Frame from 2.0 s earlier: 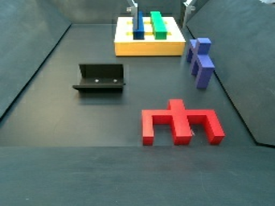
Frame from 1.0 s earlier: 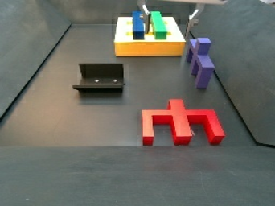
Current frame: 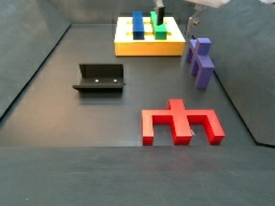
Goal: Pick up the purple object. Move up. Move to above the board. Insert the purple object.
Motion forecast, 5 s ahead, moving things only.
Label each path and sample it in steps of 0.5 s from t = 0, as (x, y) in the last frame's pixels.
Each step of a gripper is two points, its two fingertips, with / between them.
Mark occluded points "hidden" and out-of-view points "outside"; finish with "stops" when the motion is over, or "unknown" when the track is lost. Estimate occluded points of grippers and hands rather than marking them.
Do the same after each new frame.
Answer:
purple three-pronged block: (201, 62) (201, 62) (201, 62) (201, 62) (201, 62) (201, 62) (201, 62) (201, 62) (198, 59) (198, 59) (199, 56)
gripper: (160, 24)/(186, 34) (171, 21)/(191, 33) (183, 20)/(196, 33) (196, 31)/(204, 45) (197, 40)/(204, 54) (200, 41)/(207, 56) (198, 40)/(205, 55) (199, 44)/(202, 50) (197, 41)/(200, 47) stops

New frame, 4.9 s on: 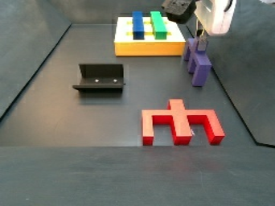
purple three-pronged block: (198, 60) (202, 38) (220, 3) hidden hidden hidden hidden hidden (143, 1) (144, 4) (145, 5)
gripper: (197, 42)/(200, 48) (202, 18)/(205, 23) outside outside outside outside outside outside outside outside outside

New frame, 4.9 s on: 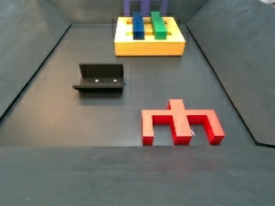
purple three-pronged block: (145, 5) (147, 4) (148, 3) (148, 5) (149, 5) (149, 4) (148, 4) (148, 6) (148, 9) (147, 11) (147, 12)
gripper: outside outside outside outside outside outside outside outside outside outside (142, 0)/(152, 0)

